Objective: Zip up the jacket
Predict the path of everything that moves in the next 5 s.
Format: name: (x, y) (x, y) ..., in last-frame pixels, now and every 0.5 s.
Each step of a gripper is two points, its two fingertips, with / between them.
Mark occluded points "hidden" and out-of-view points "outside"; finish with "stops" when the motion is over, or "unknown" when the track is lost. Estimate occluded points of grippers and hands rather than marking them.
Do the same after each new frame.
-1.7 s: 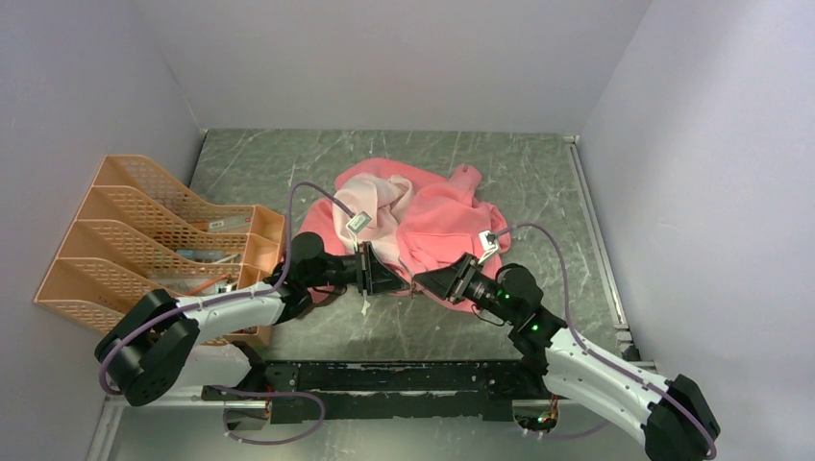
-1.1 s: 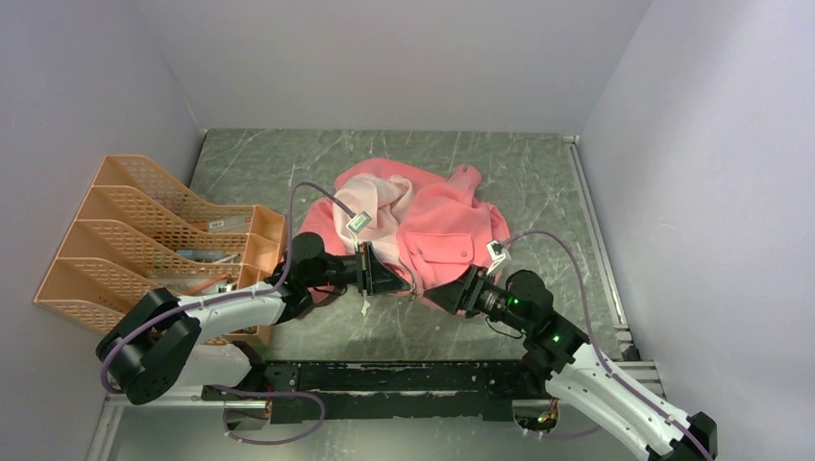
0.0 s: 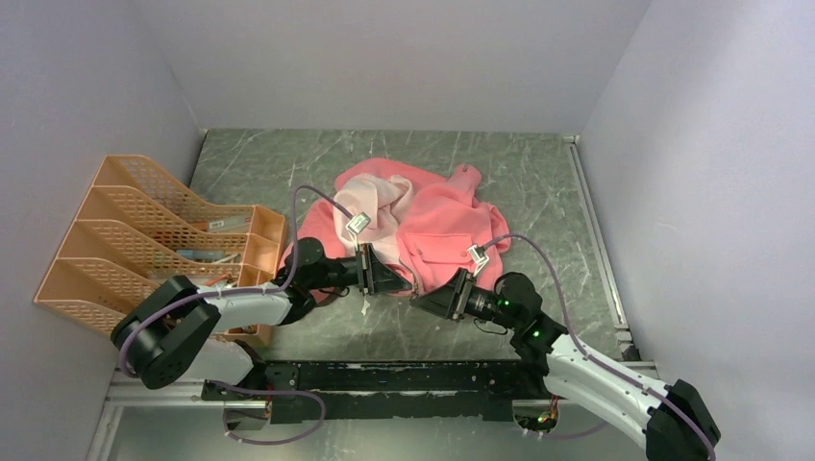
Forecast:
robot's left gripper: (411, 286)/(411, 286) (411, 285)/(411, 285) (411, 286)/(411, 286) (411, 286)/(411, 286) (411, 288)/(411, 288) (411, 286)/(411, 286) (407, 285)/(408, 285) (412, 287)/(412, 287) (416, 294)/(417, 294) (415, 313)/(416, 313) (405, 326)/(406, 327)
robot's right gripper: (412, 301)/(416, 303) (412, 294)/(414, 295) (411, 293)/(412, 293) (410, 296)/(411, 297) (411, 297)/(411, 297) (411, 283)/(411, 283) (411, 276)/(411, 276) (413, 272)/(413, 272) (417, 265)/(417, 265) (423, 246)/(423, 246) (431, 200)/(431, 200)

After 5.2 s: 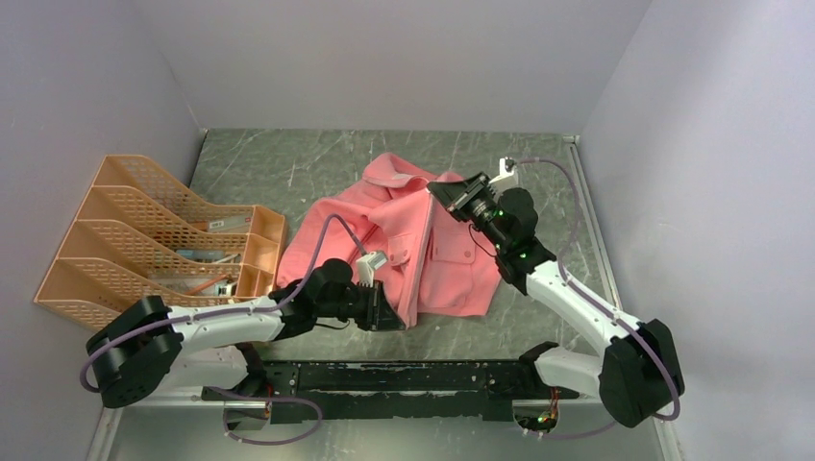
pink zip-up jacket: (397, 247) (401, 243) (405, 238) (409, 235) (409, 239) (408, 243) (405, 243) (404, 243) (402, 247) (397, 249) (395, 250)
robot's left gripper: (403, 327)/(404, 327) (403, 312)/(404, 313) (395, 285)/(396, 285) (344, 253)/(371, 257) (393, 248)/(423, 265) (432, 232)/(460, 253) (451, 231)/(476, 251) (467, 236)/(476, 243) (456, 247)/(458, 248) (406, 284)/(407, 285) (385, 282)/(386, 283)
robot's right gripper: (431, 183)/(431, 183) (434, 153)/(434, 153) (446, 130)/(446, 130) (475, 181)/(475, 181) (475, 204)/(475, 204) (472, 213)/(472, 213) (471, 214)/(471, 214) (469, 214)/(469, 214) (467, 217)/(467, 217) (457, 226)/(463, 230) (432, 254)/(440, 250)

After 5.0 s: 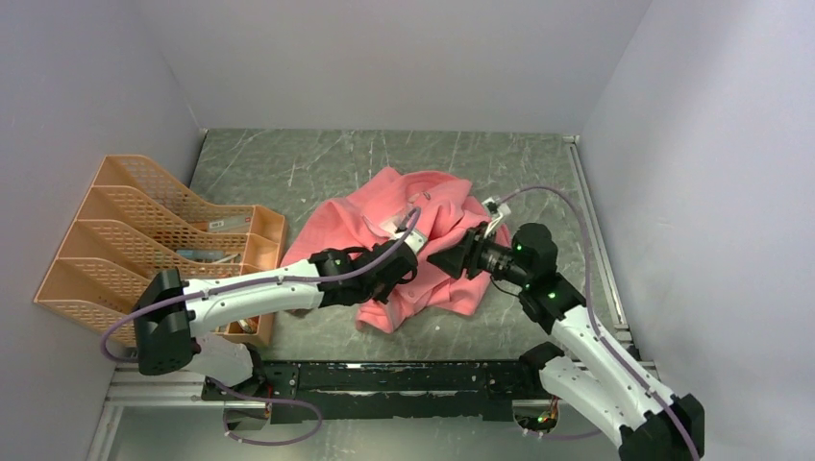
pink zip-up jacket: (395, 250) (390, 257) (388, 259) (388, 260) (390, 260) (393, 259) (393, 259) (395, 246) (386, 229) stops
robot's left gripper: (383, 280)/(385, 281) (351, 275)/(353, 277) (353, 280)/(355, 282) (371, 286)/(373, 287) (357, 272)/(359, 273) (369, 264)/(371, 265) (375, 277)/(377, 277) (367, 257)/(369, 257) (369, 127)/(371, 128) (382, 252)/(384, 253) (375, 265)/(377, 266)
robot's right gripper: (429, 256)/(438, 252) (425, 230)/(443, 229) (408, 196)/(432, 198) (418, 214)/(433, 217) (456, 207)/(456, 207) (431, 205)/(451, 209) (405, 229)/(430, 226) (424, 200)/(424, 200) (459, 178)/(459, 178) (467, 241)/(481, 250) (449, 243)/(467, 244)

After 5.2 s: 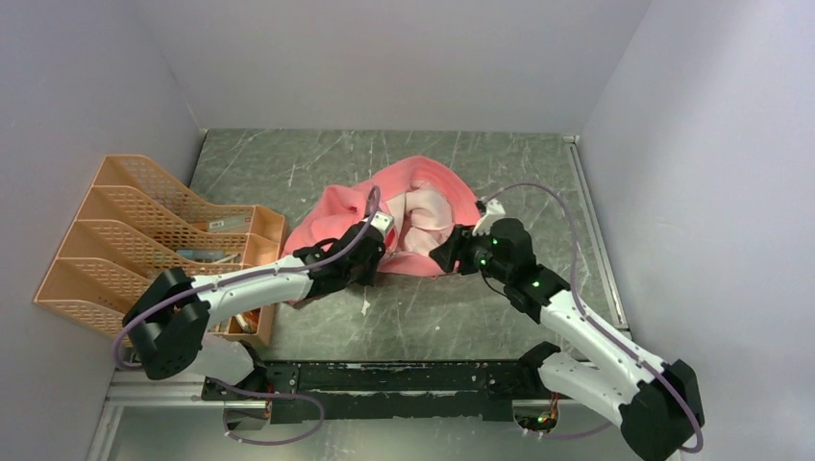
robot's left gripper: (372, 268)/(374, 269) (373, 274)/(375, 275) (377, 277)/(379, 278) (377, 278)/(379, 279) (378, 283)/(379, 283) (381, 286)/(382, 287) (382, 288)/(383, 288) (382, 288)/(383, 289) (389, 287)/(390, 288) (396, 283)/(398, 284) (392, 278)/(394, 278)
robot's right gripper: (430, 253)/(446, 251) (392, 256)/(406, 251) (374, 245)/(383, 243) (413, 250)/(417, 250) (426, 245)/(432, 245) (389, 254)/(402, 253) (385, 270)/(399, 269) (392, 273)/(394, 273) (410, 270)/(410, 270) (420, 264)/(420, 264) (423, 263)/(423, 263)

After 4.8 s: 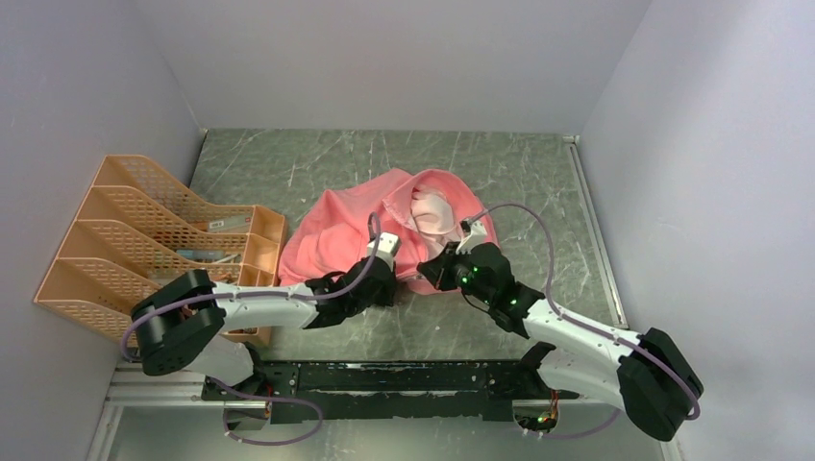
robot's left gripper: (395, 282)/(397, 282) (393, 273)/(394, 274) (388, 276)/(390, 276) (377, 270)/(379, 270) (354, 269)/(355, 269) (347, 273)/(348, 273) (334, 282)/(365, 282) (339, 274)/(375, 276) (343, 252)/(378, 254) (368, 210)/(404, 216) (406, 182)/(440, 190)
robot's right gripper: (420, 265)/(420, 265) (430, 255)/(430, 255) (441, 247)/(441, 247) (460, 227)/(460, 227) (513, 204)/(513, 204) (524, 199)/(524, 199) (481, 210)/(495, 217) (458, 247)/(482, 255) (449, 250)/(469, 259) (457, 244)/(457, 244) (458, 242)/(458, 242)

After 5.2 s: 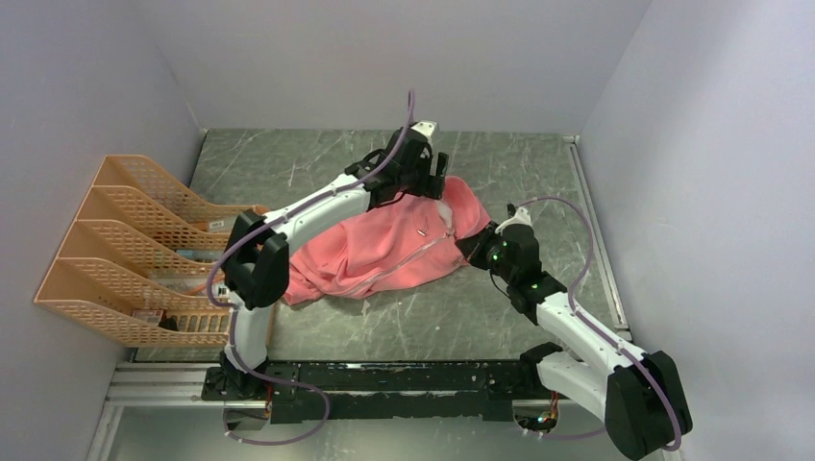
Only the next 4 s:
pink zip-up jacket: (387, 238) (387, 230) (391, 201) (397, 190) (399, 201) (395, 228) (392, 242) stops
robot's left gripper: (413, 180)/(443, 188) (419, 186)/(421, 187) (357, 108)/(360, 108) (332, 72)/(334, 73) (352, 104)/(355, 104) (338, 118)/(358, 115) (296, 113)/(331, 104) (288, 151)/(323, 142) (285, 200)/(319, 200)
robot's right gripper: (458, 242)/(458, 242) (461, 209)/(461, 209) (480, 123)/(480, 123) (515, 76)/(515, 76) (472, 112)/(472, 112) (459, 116)/(466, 117) (457, 125)/(490, 135) (462, 167)/(495, 175) (473, 206)/(506, 212)

